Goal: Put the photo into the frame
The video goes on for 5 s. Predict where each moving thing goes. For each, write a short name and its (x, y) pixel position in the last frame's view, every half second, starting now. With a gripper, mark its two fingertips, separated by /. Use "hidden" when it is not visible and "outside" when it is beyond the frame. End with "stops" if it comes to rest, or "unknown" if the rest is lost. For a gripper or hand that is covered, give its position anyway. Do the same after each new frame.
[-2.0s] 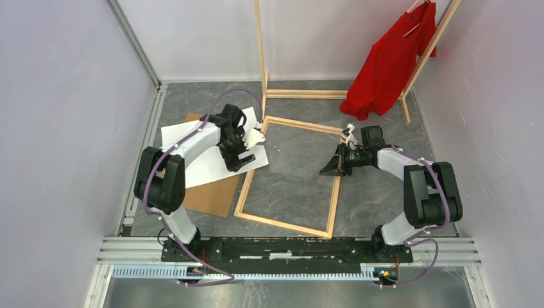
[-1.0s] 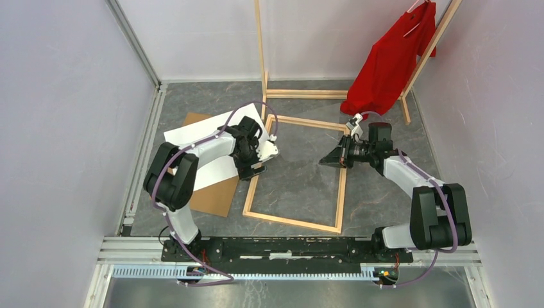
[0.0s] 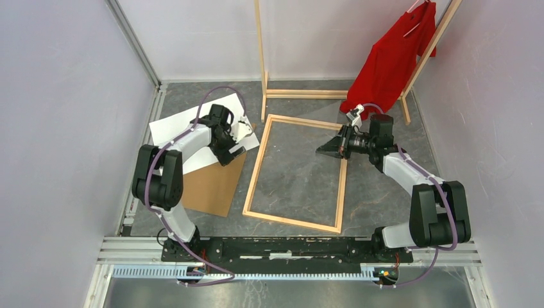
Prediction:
clear plastic pane: (298, 160) (299, 146) (298, 165) (299, 169) stops
robot's left gripper: (216, 145)/(228, 163) (211, 130)/(225, 146) (207, 128)/(221, 143) (221, 138)/(234, 154) (222, 139)/(234, 155) (221, 140)/(233, 155) (222, 140)/(234, 156) (225, 142)/(237, 158) (229, 145)/(240, 162) (232, 147)/(242, 163) (234, 147)/(244, 163)
robot's right gripper: (317, 150)/(317, 150) (310, 137)/(310, 137) (312, 162)/(312, 162) (319, 167)/(319, 167) (322, 168)/(322, 168) (324, 170)/(324, 170) (323, 172)/(323, 172) (323, 169)/(323, 169) (322, 164)/(322, 164) (320, 161)/(320, 161) (321, 166)/(321, 166)

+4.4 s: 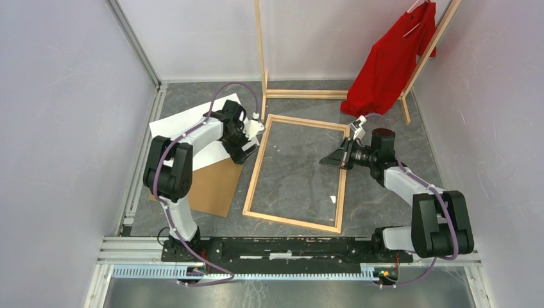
robot's right gripper: (320, 161)/(320, 161) (321, 166)/(321, 166) (322, 172)/(322, 172) (323, 173)/(323, 173) (325, 176)/(325, 176) (324, 177)/(324, 177) (321, 174)/(327, 178) (324, 171)/(327, 173) (325, 171)/(325, 171) stops

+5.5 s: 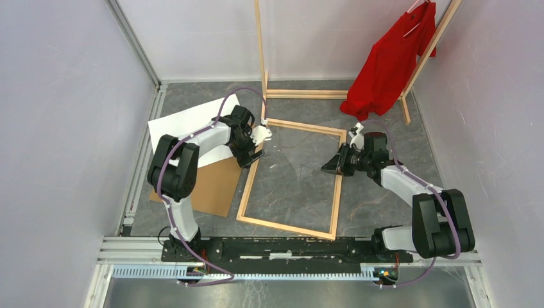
robot's right gripper: (322, 168)/(323, 169) (324, 176)/(325, 176) (322, 174)/(330, 176) (325, 173)/(338, 176) (327, 174)/(341, 176) (326, 173)/(339, 175) (321, 174)/(333, 176) (320, 157)/(332, 159) (333, 151)/(343, 152) stops

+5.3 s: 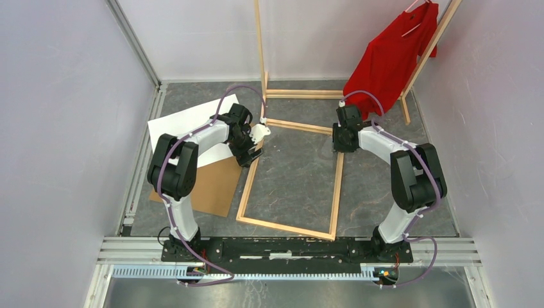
robot's right gripper: (333, 151)/(340, 151) (327, 150)/(333, 150) (318, 161)/(324, 162) (333, 173)/(338, 173) (334, 195)/(337, 194) (331, 210)/(332, 209) (329, 217)/(331, 216) (333, 195)/(345, 194) (330, 199)/(352, 200) (325, 181)/(341, 186) (324, 169)/(336, 174)

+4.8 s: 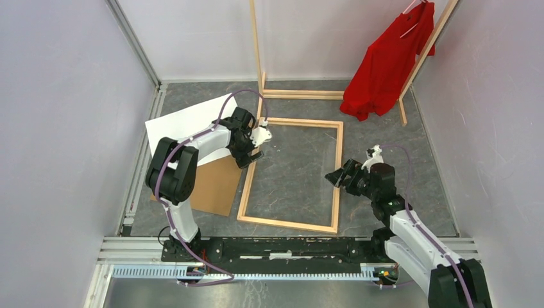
wooden picture frame: (295, 173) (290, 163) (300, 168) (299, 167) (298, 163) (296, 162) (294, 161) (292, 161) (289, 161) (288, 163) (287, 165)
clear plastic pane: (295, 173) (290, 163) (298, 168) (298, 167) (293, 163) (289, 163) (287, 162) (284, 160) (279, 156) (271, 146) (262, 136)
red shirt on hanger: (388, 63) (379, 66) stops
robot's left gripper: (239, 149)/(248, 167) (239, 148)/(247, 166) (250, 153)/(258, 170) (245, 113)/(257, 133) (275, 78)/(290, 94) (297, 102)/(311, 109) (291, 113)/(309, 121) (291, 118)/(296, 120) (285, 107)/(285, 107) (259, 86)/(259, 86) (265, 97)/(265, 97)
robot's right gripper: (324, 176)/(337, 181) (322, 161)/(325, 161) (319, 164)/(321, 164) (318, 159)/(319, 159) (310, 151)/(308, 150) (304, 146)/(303, 147) (300, 146)/(299, 147) (299, 147)/(299, 148) (298, 155)/(300, 156) (311, 178)/(314, 179) (316, 188)/(320, 189)

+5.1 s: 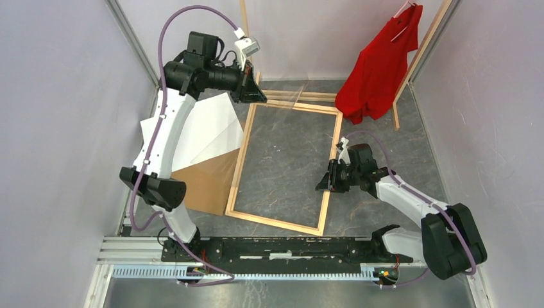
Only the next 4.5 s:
wooden picture frame: (286, 166) (286, 168) (286, 168) (280, 168) (275, 168) (274, 168) (279, 168) (296, 165) (312, 165) (301, 168)
clear plastic pane: (259, 134) (225, 116) (214, 113) (205, 116) (196, 113) (188, 106) (182, 108) (186, 106) (189, 104) (192, 104)
robot's left gripper: (266, 99)/(266, 99) (258, 70)/(258, 70) (247, 71)/(247, 71) (231, 83)/(231, 83) (206, 80)/(206, 80) (181, 79)/(181, 79) (178, 86)/(178, 86) (180, 87)/(180, 87) (184, 87)/(184, 87) (188, 88)/(188, 88)
robot's right gripper: (317, 188)/(321, 189) (321, 188)/(325, 189) (323, 183)/(329, 184) (320, 179)/(340, 181) (268, 161)/(288, 157) (234, 166)/(253, 160) (228, 169)/(242, 164) (247, 166)/(249, 166) (269, 167)/(272, 167) (256, 168)/(265, 169)

